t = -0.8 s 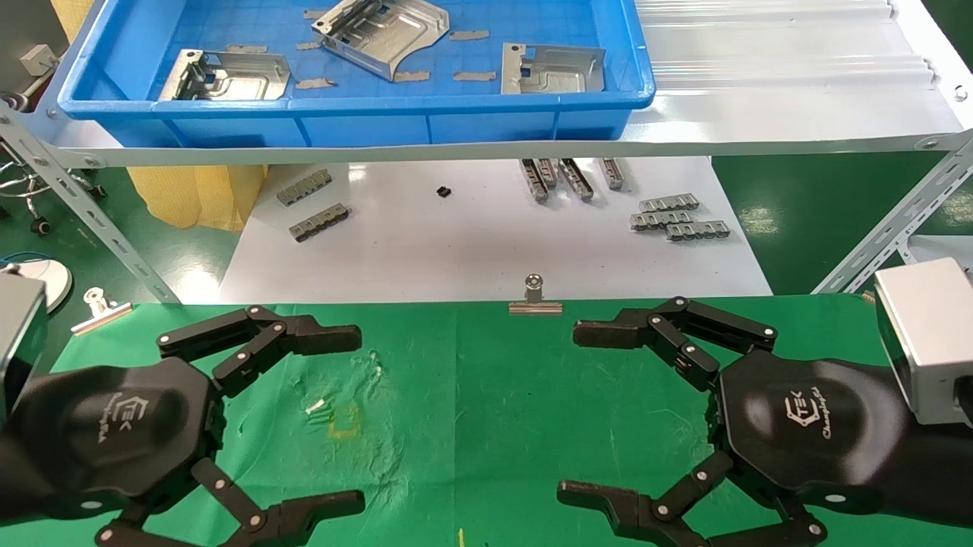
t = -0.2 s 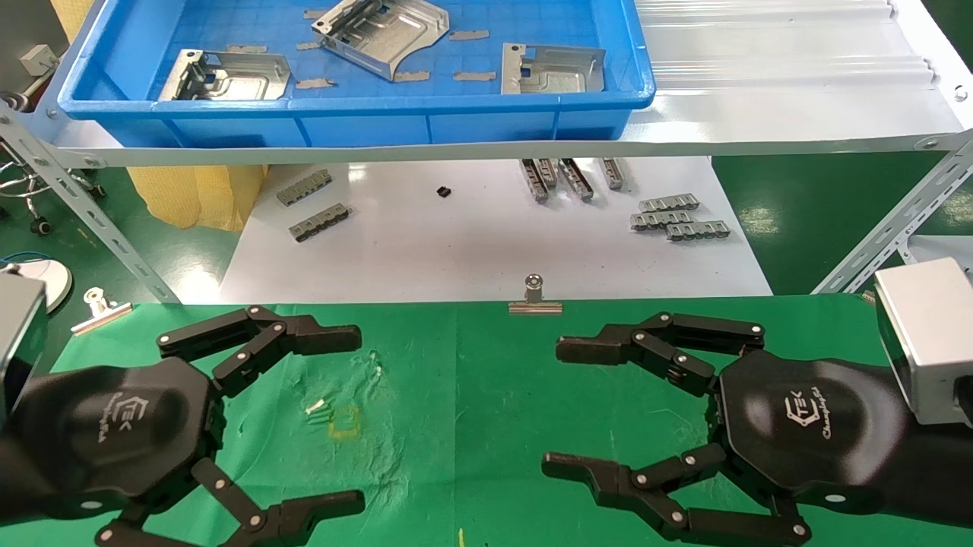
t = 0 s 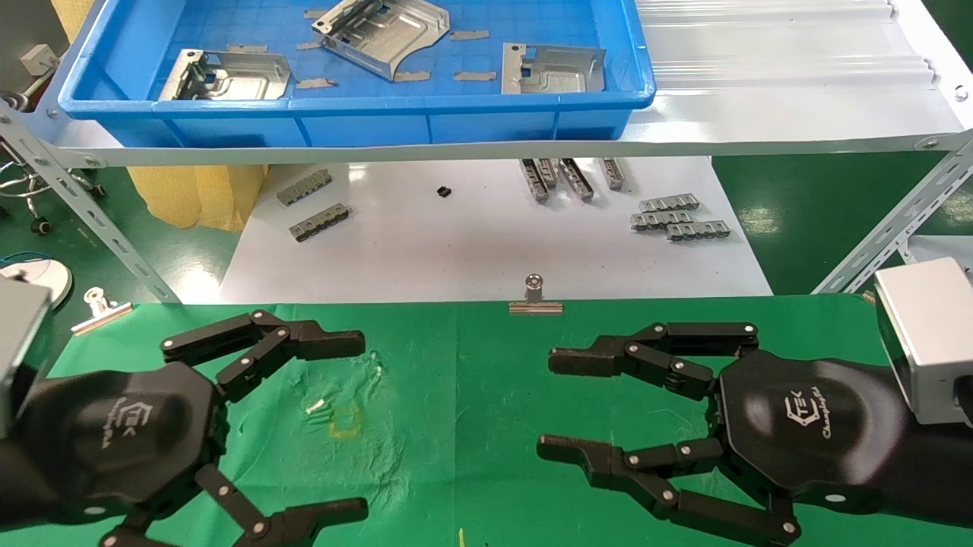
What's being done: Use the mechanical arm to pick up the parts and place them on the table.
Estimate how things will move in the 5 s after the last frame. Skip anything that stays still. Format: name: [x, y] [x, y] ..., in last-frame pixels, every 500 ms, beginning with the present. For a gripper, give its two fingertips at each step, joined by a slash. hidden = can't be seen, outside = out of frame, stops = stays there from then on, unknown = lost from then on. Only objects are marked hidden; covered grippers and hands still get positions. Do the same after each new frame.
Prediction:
stamped silver metal bracket: [382, 32] [382, 32] [382, 32] [382, 32] [382, 32] [396, 8] [450, 47] [431, 155] [392, 276] [353, 397] [345, 421]
robot's left gripper: [367, 397]/[357, 278] [402, 25]/outside outside [376, 17]/outside [371, 23]/[339, 4] outside outside [381, 235]/[380, 222] [353, 378]/[353, 368] [353, 384]/[354, 371] [378, 364]/[374, 333]
robot's right gripper: [601, 439]/[603, 368] [595, 413]/[595, 389] [594, 404]/[594, 397] [594, 404]/[594, 398] [594, 404]/[594, 398] [594, 404]/[594, 398] [594, 405]/[594, 396] [596, 423]/[598, 380] [608, 453]/[610, 358] [618, 470]/[619, 348] [620, 472]/[620, 347]

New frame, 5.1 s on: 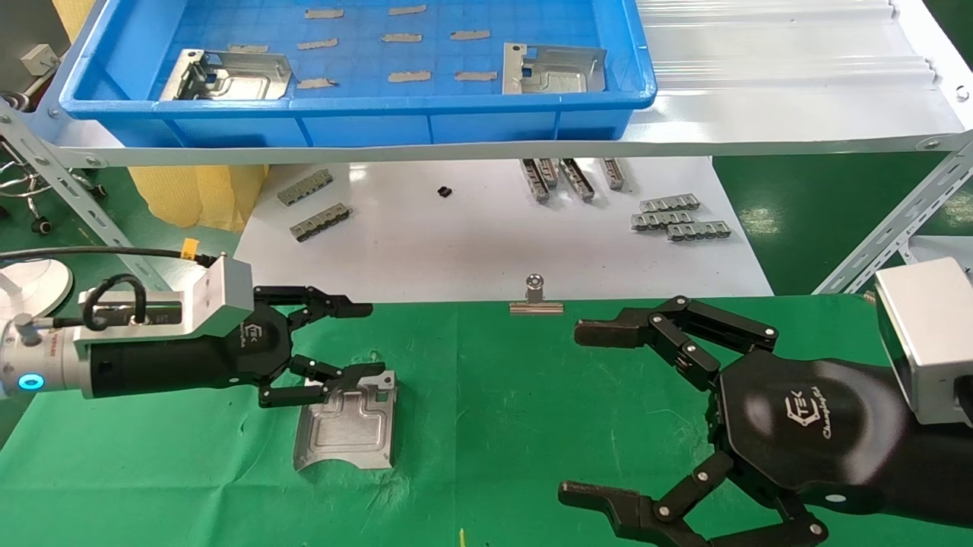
robot's left gripper: [379, 362]/[374, 326] [378, 370]/[368, 308] [377, 369]/[362, 295] [371, 380]/[356, 295] [362, 428]/[354, 319] [357, 499]/[357, 359] [357, 492]/[357, 356] stops

